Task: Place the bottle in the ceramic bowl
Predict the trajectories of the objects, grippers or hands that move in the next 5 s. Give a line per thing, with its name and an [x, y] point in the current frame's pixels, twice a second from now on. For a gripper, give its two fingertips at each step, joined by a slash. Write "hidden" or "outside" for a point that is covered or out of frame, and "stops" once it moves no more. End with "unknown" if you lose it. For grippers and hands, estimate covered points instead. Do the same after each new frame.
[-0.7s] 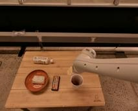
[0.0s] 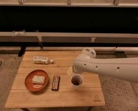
robot's right gripper: [69, 73]/[84, 69] [69, 73]/[84, 69] [69, 73]/[84, 69] [69, 73]/[84, 69] [66, 72]/[81, 67] [55, 66]/[68, 60] [48, 64]/[58, 56] [42, 64]/[49, 55] [38, 65]/[44, 55] [37, 65]/[44, 55] [39, 66]/[43, 59]

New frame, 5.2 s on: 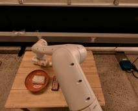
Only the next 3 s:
white plastic bottle: [41, 62] [42, 58] [43, 65] [40, 72] [38, 77] [37, 78] [37, 79]
robot's right gripper: [40, 64]/[42, 60] [42, 58]/[43, 58] [44, 66]/[44, 65] [41, 74]/[41, 73] [36, 82]/[37, 74] [34, 87]/[35, 72] [35, 86]/[35, 71]

